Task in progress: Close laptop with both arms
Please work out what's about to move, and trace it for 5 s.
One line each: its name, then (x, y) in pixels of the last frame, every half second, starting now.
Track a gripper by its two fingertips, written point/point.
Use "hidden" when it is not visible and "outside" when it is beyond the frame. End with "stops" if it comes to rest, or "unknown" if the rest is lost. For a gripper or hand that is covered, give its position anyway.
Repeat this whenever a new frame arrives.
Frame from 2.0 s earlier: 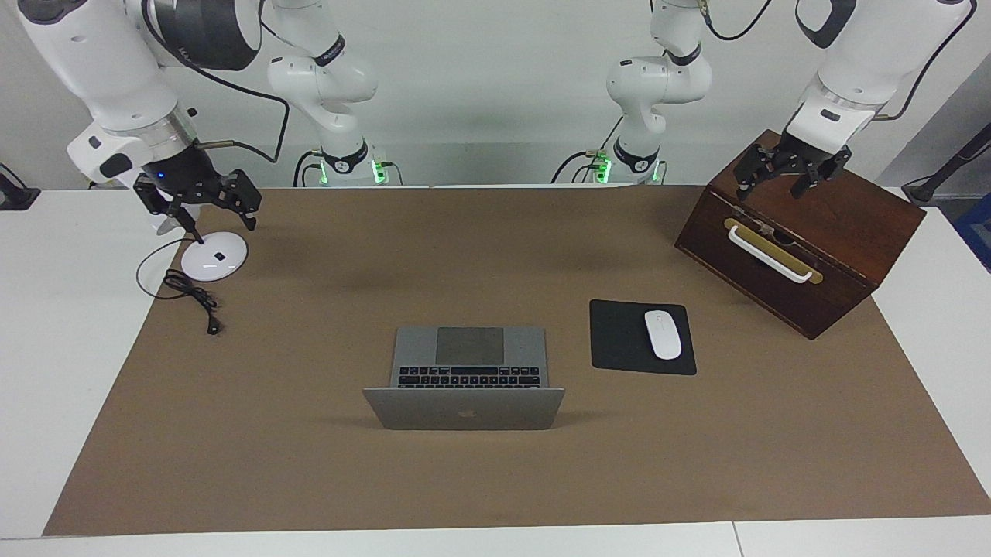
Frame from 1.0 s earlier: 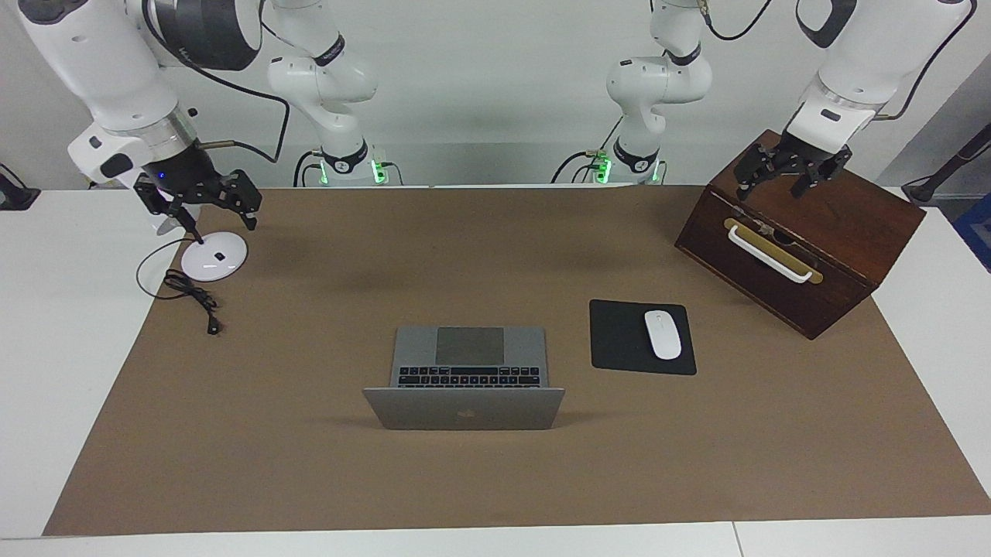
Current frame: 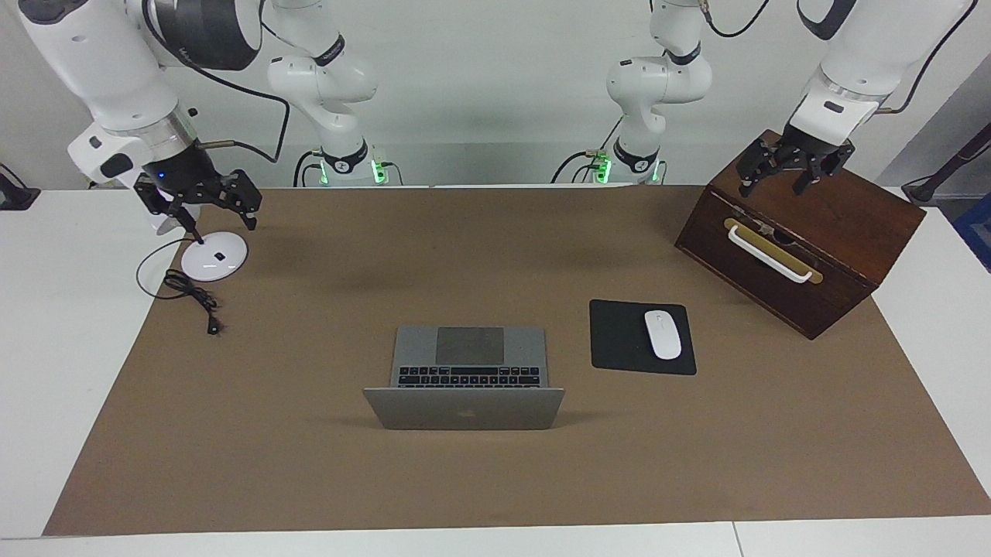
robot's left gripper: (755, 198)/(781, 197) (760, 211)/(761, 211) (731, 239)/(732, 239) (648, 270)/(649, 270) (571, 283)/(571, 283) (537, 291)/(537, 291) (529, 311)/(529, 311) (528, 326)/(528, 327) (528, 330)/(529, 330) (528, 336)/(529, 336) (533, 339)/(534, 339)
robot's right gripper: (194, 228)/(251, 227) (187, 239)/(241, 237) (194, 259)/(221, 258) (199, 272)/(200, 272) (229, 281)/(230, 281) (255, 306)/(256, 306) (263, 331)/(264, 331) (291, 358)/(292, 358) (329, 386)/(329, 386) (357, 399)/(357, 399) (377, 403)/(377, 403)

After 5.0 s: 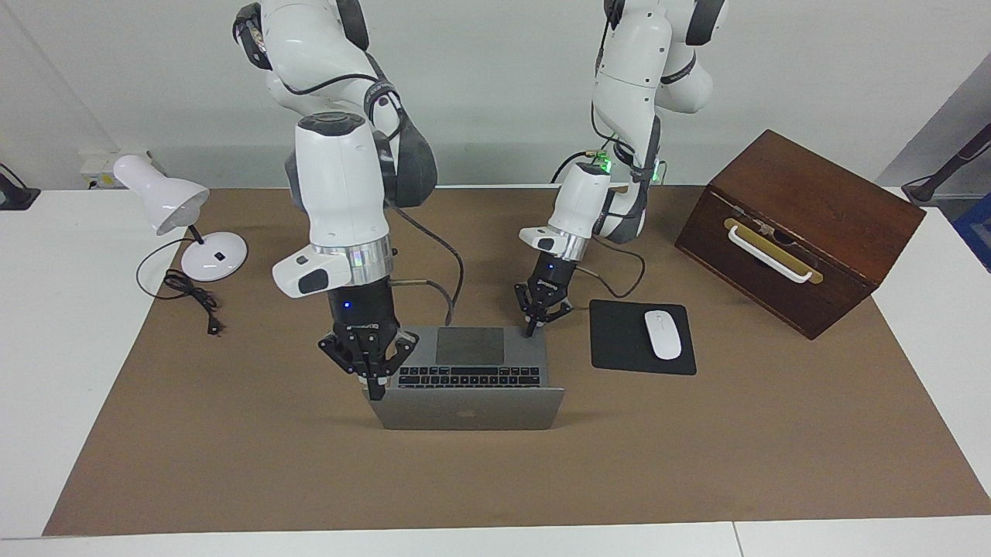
robot's right gripper: (377, 401)/(377, 401) (388, 429)/(388, 429) (425, 427)/(426, 427) (441, 420)/(441, 420) (444, 423)/(445, 423) (467, 413)/(467, 413) (466, 408)/(466, 408) (467, 401)/(468, 401) (475, 389)/(476, 389) (474, 378)/(475, 378) (467, 369)/(467, 369)

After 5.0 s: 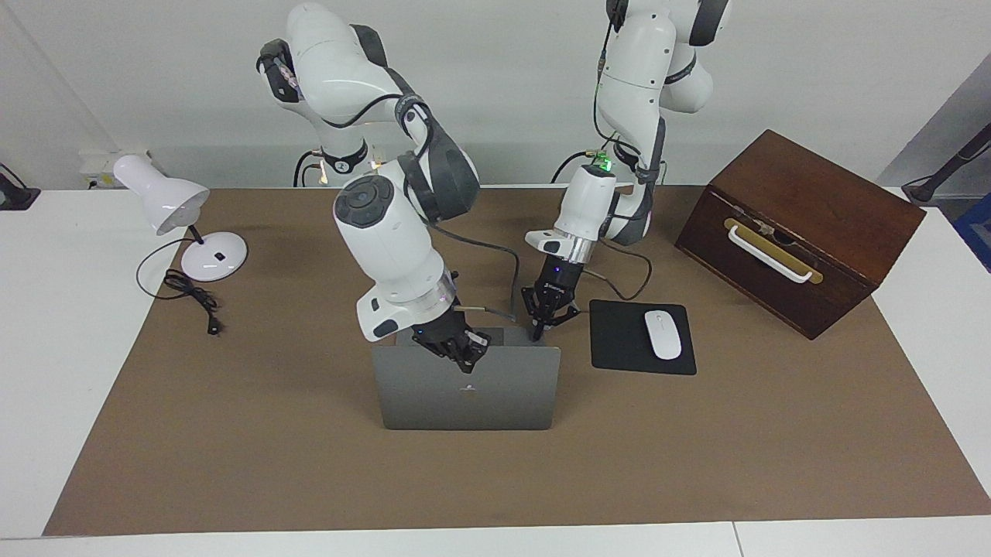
robot's right gripper: (469, 370)/(469, 370) (453, 354)/(453, 354) (441, 340)/(442, 340) (438, 329)/(438, 329) (433, 319)/(434, 319) (430, 313)/(430, 313) (429, 308)/(429, 308) (430, 305)/(431, 305) (431, 304)/(431, 304) (430, 295)/(430, 295) (425, 291)/(425, 291)

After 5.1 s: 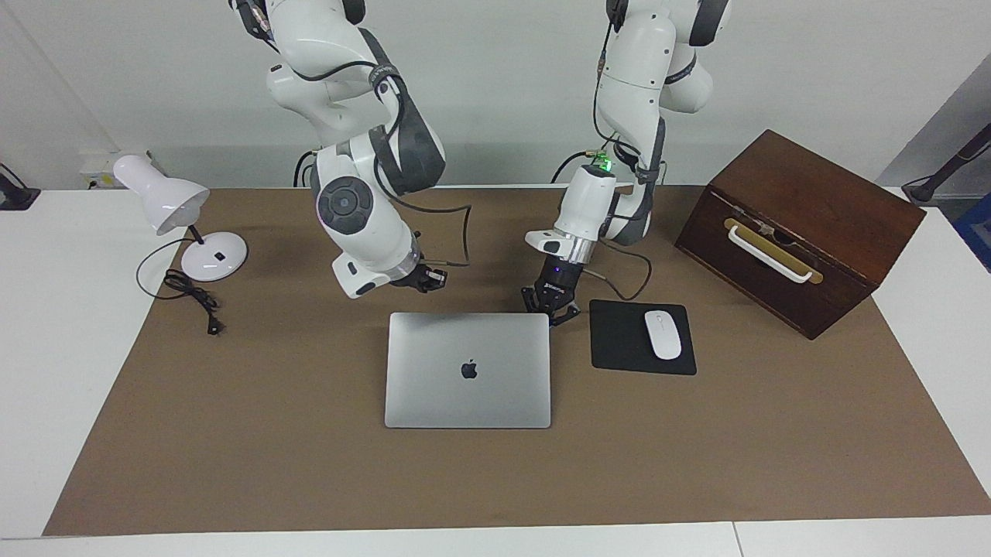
robot's left gripper: (537, 340)/(538, 341) (537, 340)/(538, 341) (537, 341)/(538, 341) (538, 341)/(538, 341) (538, 340)/(538, 340) (547, 324)/(548, 324) (577, 286)/(577, 286) (658, 235)/(658, 235) (719, 214)/(732, 216) (737, 192)/(790, 198) (747, 199)/(800, 203)
robot's right gripper: (423, 289)/(424, 290) (400, 297)/(400, 297) (382, 303)/(383, 303) (328, 311)/(329, 311) (277, 312)/(278, 312) (222, 308)/(266, 306) (158, 263)/(226, 261) (174, 220)/(237, 222) stops

